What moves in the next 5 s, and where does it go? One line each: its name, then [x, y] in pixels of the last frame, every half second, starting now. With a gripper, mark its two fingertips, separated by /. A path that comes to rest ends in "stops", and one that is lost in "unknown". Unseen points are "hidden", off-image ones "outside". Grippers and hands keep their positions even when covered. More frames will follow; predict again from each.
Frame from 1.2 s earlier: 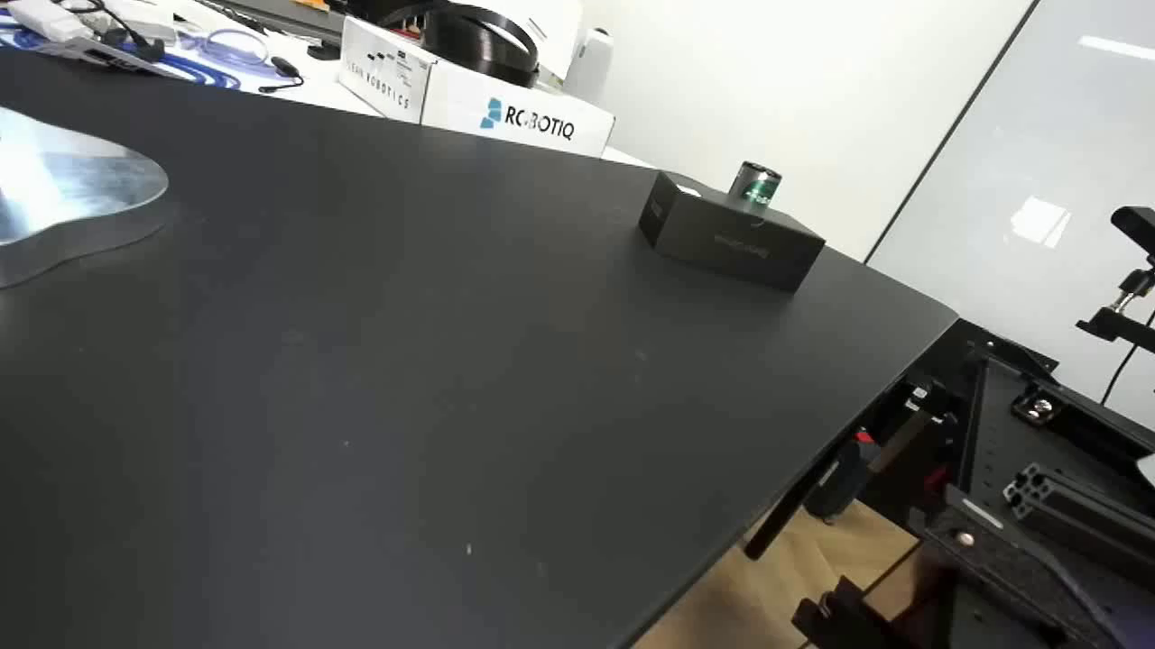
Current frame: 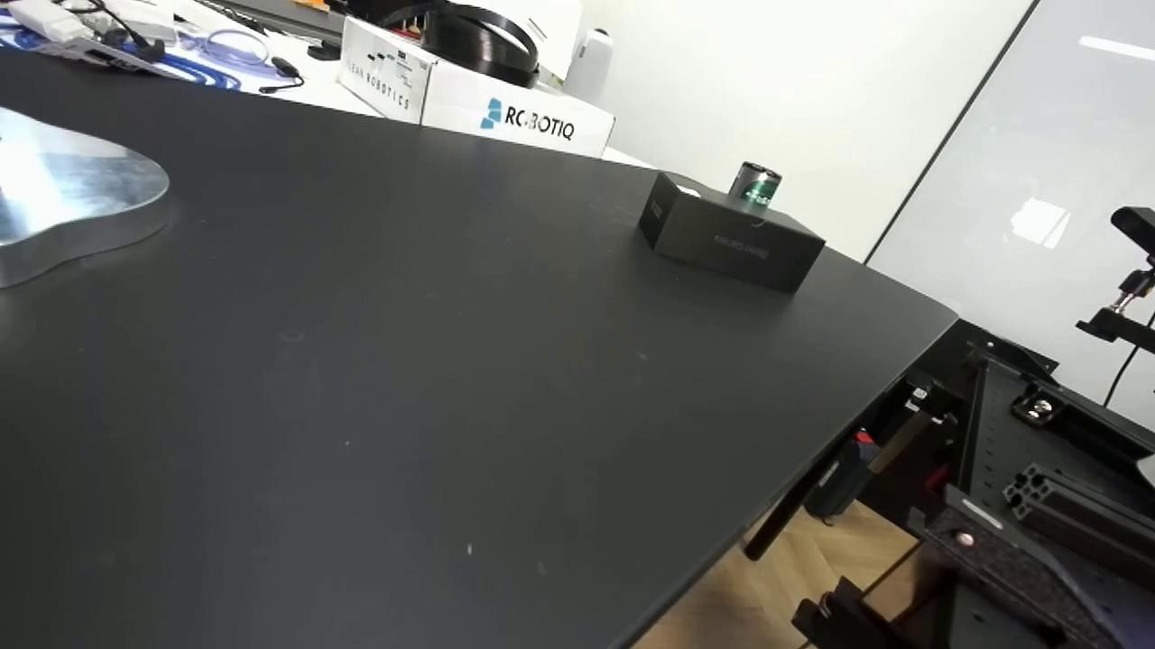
dark bottle with green label: [747, 202] [747, 202] [747, 202] [747, 202] [747, 202] [747, 202] [747, 202] [747, 202] [747, 202] [738, 163] [730, 105]
black two-finger gripper: outside outside [794, 13]/[852, 50] [780, 50]/[838, 85] [761, 97]/[820, 126] [751, 118]/[809, 144] [740, 138]/[798, 162] [731, 155]/[788, 177] [725, 166]/[779, 188] [720, 132]/[769, 151] [715, 74]/[763, 93]

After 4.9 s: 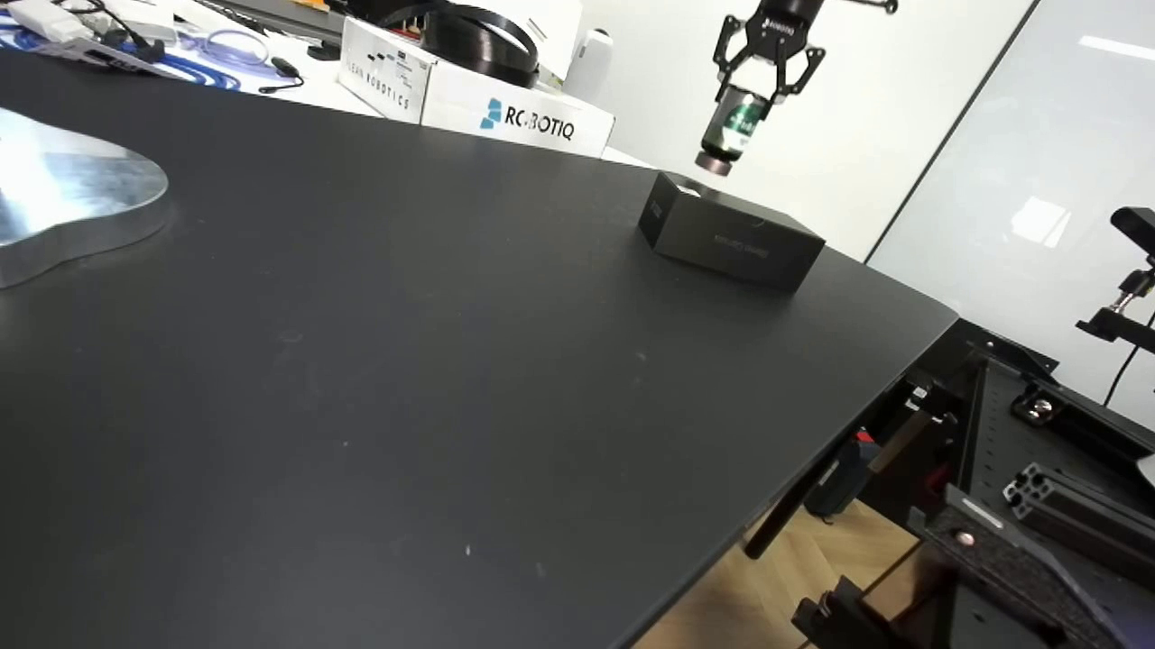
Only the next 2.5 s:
dark bottle with green label: [731, 130] [730, 44] [763, 54] [768, 95] [773, 135] [776, 162]
black two-finger gripper: [716, 101]/[762, 119] [713, 6]/[768, 28] [747, 11]/[807, 40] [751, 53]/[810, 80] [755, 96]/[814, 119] [758, 124]/[816, 146]

